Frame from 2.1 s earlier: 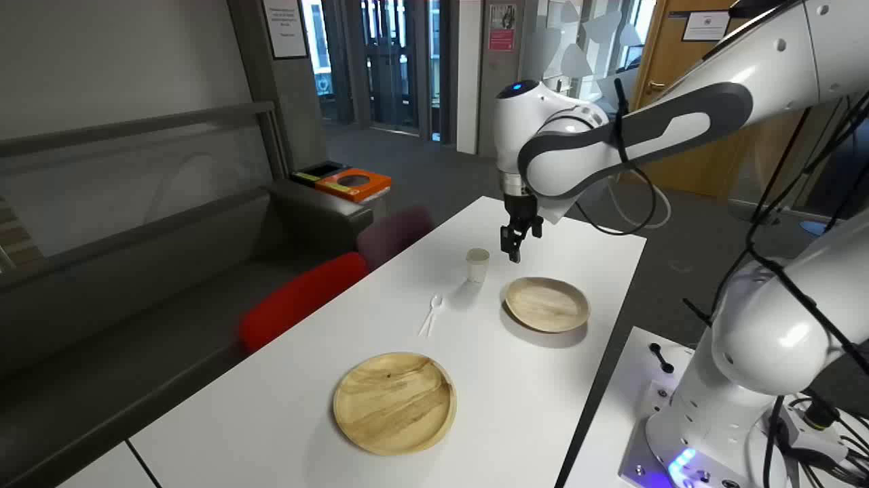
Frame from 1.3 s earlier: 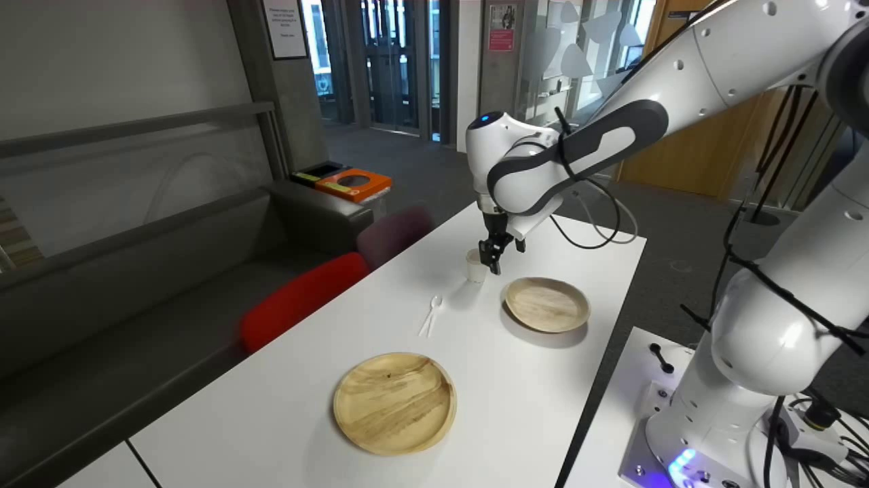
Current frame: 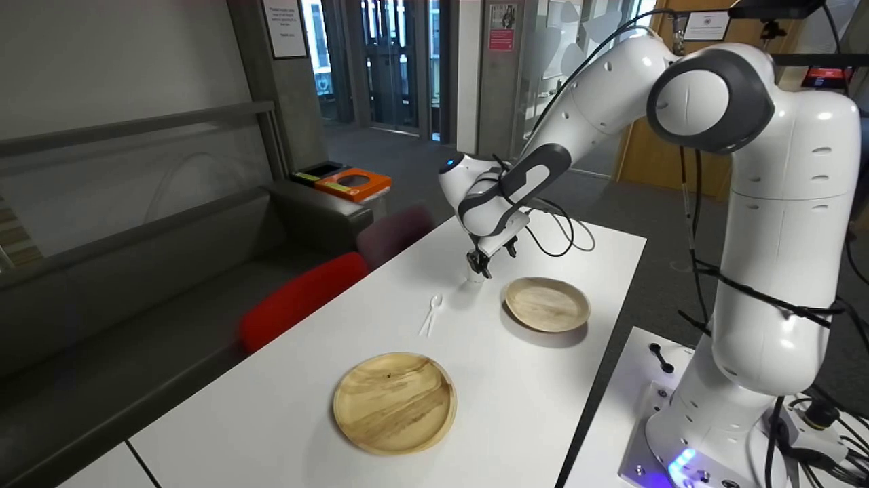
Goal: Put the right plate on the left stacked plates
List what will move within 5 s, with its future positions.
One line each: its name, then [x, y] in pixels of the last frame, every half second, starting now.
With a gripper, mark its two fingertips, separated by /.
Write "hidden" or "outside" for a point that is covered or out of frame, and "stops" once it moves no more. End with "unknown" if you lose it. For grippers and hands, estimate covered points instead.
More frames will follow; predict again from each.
pale wooden deep plate: [546, 304] [546, 304] [546, 304] [546, 304] [546, 304] [542, 302] [537, 300] [532, 298] [524, 295] [516, 291] hidden
gripper: [512, 256]/[490, 276] [511, 275]/[490, 296] [508, 294]/[487, 313] [512, 289]/[490, 307] [517, 295]/[502, 309] [511, 302]/[508, 305] [503, 306]/[502, 307] [504, 317]/[503, 318] [506, 315]/[505, 316] [482, 300]/[480, 301] [464, 329]/[463, 331]

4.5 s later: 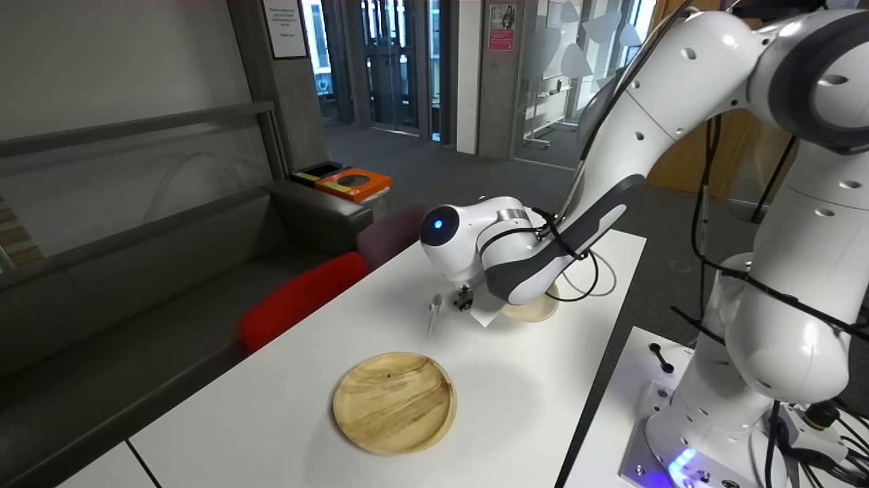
pale wooden deep plate: [516, 291] hidden hidden hidden hidden hidden hidden hidden [406, 387] [402, 391] [400, 397]
gripper: [483, 299]/[482, 300] [465, 327]/[464, 329] [454, 348]/[453, 350] [454, 355]/[453, 358] [445, 356]/[444, 358] [416, 375]/[416, 378] [399, 401]/[399, 404] [392, 420]/[391, 423] [389, 430]/[389, 433] stops

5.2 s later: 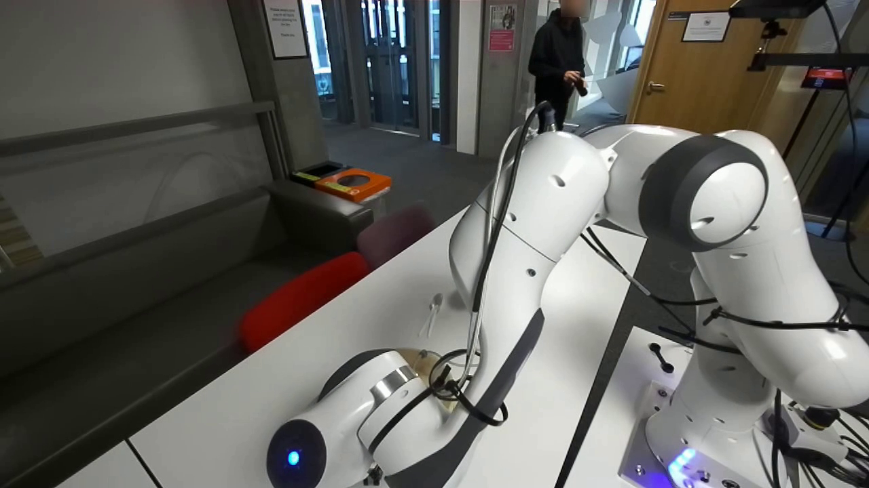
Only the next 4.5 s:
pale wooden deep plate: [399, 400] [398, 403] [397, 406] [395, 412] [391, 420] [388, 424] hidden [388, 424] stops
gripper: [386, 436]/[386, 439] [386, 440]/[386, 443] [387, 433]/[386, 452] [381, 427]/[380, 476] [382, 424]/[381, 479] [393, 439]/outside [383, 448]/outside [383, 430]/outside [429, 342]/[404, 401] [468, 257]/[436, 288]

